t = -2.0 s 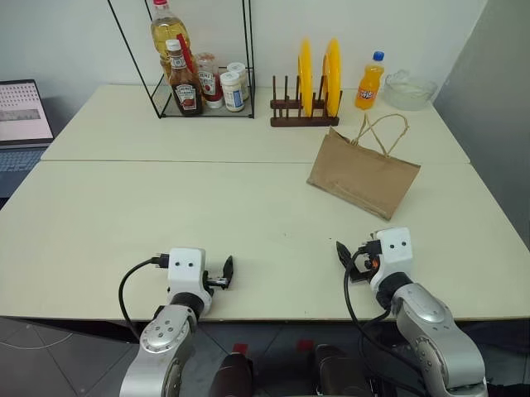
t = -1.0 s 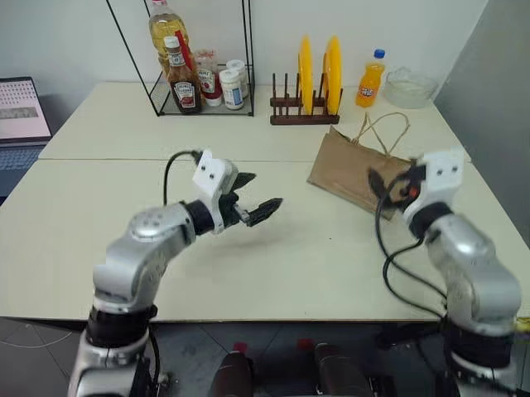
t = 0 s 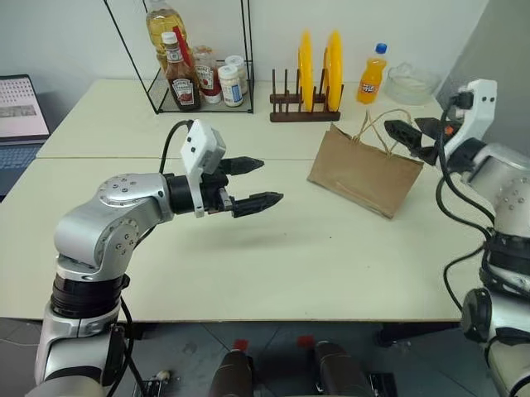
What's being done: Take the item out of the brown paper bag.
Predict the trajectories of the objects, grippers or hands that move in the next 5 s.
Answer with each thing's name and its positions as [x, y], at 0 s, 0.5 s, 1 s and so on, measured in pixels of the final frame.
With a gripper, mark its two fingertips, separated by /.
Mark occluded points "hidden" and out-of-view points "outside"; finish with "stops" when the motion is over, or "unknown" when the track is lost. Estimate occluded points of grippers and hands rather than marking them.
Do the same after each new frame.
brown paper bag: [362, 170] [362, 170] [362, 170] [362, 170] [360, 167] [342, 162] [324, 156] [280, 163] [248, 173] [229, 177] [229, 180]
left gripper: [265, 163]/[284, 195] [259, 157]/[279, 189] [261, 154]/[281, 187] [255, 148]/[277, 181] [253, 147]/[275, 180] [246, 151]/[270, 184] [240, 156]/[264, 188] [214, 159]/[244, 188] [193, 167]/[226, 193] [179, 172]/[216, 196] [173, 170]/[209, 193]
right gripper: [384, 123]/[415, 119] [379, 150]/[408, 144] [358, 129]/[384, 125] [340, 129]/[347, 125] [335, 127]/[339, 125] [324, 122]/[327, 119] [313, 117]/[316, 113] [267, 121]/[270, 118] [231, 131]/[234, 127] [212, 138]/[217, 132] [217, 152]/[229, 137]

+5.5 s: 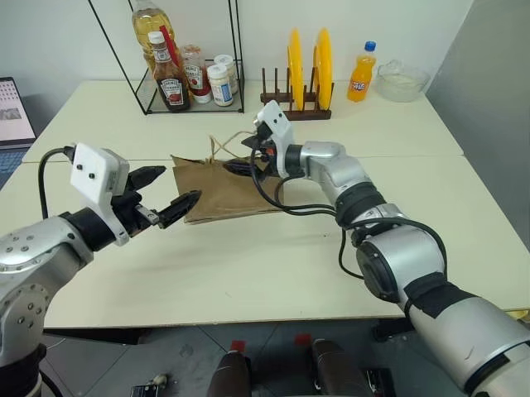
brown paper bag: [229, 184] [229, 184] [229, 184] [229, 184] [231, 196] [240, 246] [240, 246] [240, 246] [239, 243] [236, 233] [232, 230]
left gripper: [166, 168]/[202, 191] [167, 158]/[200, 184] [157, 140]/[189, 164] [166, 113]/[195, 137] [205, 160]/[214, 189] [223, 194]/[228, 232] [240, 259]/[225, 308] [256, 266]/[243, 312] [261, 252]/[255, 271] [256, 225]/[257, 229] [258, 223]/[258, 227]
right gripper: [223, 165]/[241, 142] [240, 159]/[259, 134] [272, 168]/[294, 144] [293, 208]/[321, 184] [300, 209]/[327, 178] [303, 223]/[325, 189] [316, 256]/[329, 218] [317, 265]/[327, 227] [321, 279]/[324, 237] [313, 302]/[305, 261] [279, 289]/[269, 265]

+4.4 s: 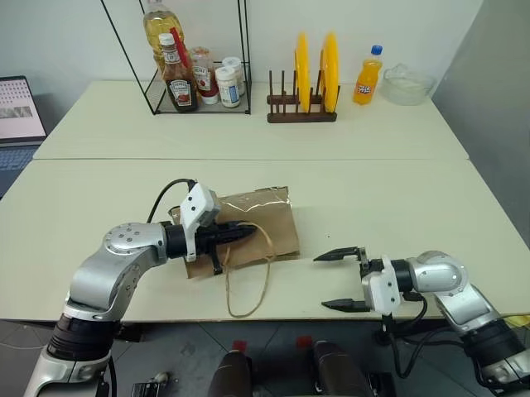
brown paper bag: [237, 233] [234, 231] [227, 227] [229, 225] [243, 217] [248, 203] [241, 208] stops
left gripper: [256, 225]/[257, 229] [258, 224]/[258, 228] [258, 220]/[258, 224] [260, 217]/[260, 221] [258, 179]/[257, 184] [250, 141]/[249, 146] [248, 124]/[248, 128] stops
right gripper: [320, 304]/[313, 260] [284, 294]/[273, 267] [260, 272]/[252, 258] [255, 260]/[252, 256] [262, 262]/[261, 260] [264, 264]/[264, 261] [264, 265]/[264, 263] [291, 279]/[286, 253] [300, 242]/[305, 213] [228, 215]/[228, 209] [222, 213]/[224, 207]

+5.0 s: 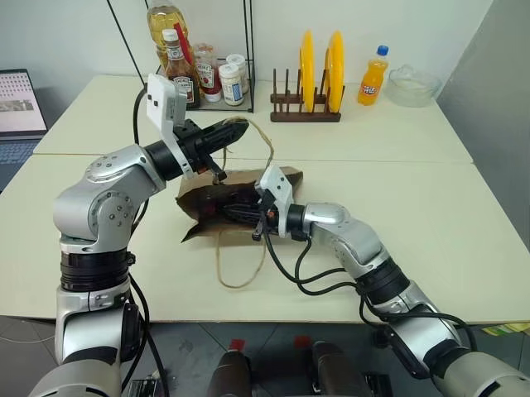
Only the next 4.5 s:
brown paper bag: [240, 205] [243, 209] [244, 211] [244, 211] [248, 207] [248, 201] [255, 196] [252, 195] [250, 196] [249, 191]
cola bottle with red cap: [247, 208] [249, 210] [249, 211] [253, 208] [263, 203] [275, 193] [337, 153] [379, 190] [384, 202] [384, 202]
left gripper: [248, 122]/[248, 126] [251, 123]/[250, 127] [253, 123]/[252, 127] [253, 125]/[253, 129] [245, 123]/[246, 127] [238, 121]/[240, 126] [239, 124]/[240, 128] [241, 126]/[243, 130] [238, 128]/[239, 132] [210, 120]/[231, 132]
right gripper: [222, 213]/[224, 207] [237, 218]/[239, 204] [244, 223]/[244, 201] [248, 222]/[247, 195] [260, 218]/[259, 190] [271, 214]/[277, 178] [327, 176]/[344, 144] [374, 205]/[389, 180] [374, 210]/[392, 181] [346, 195]/[371, 171]

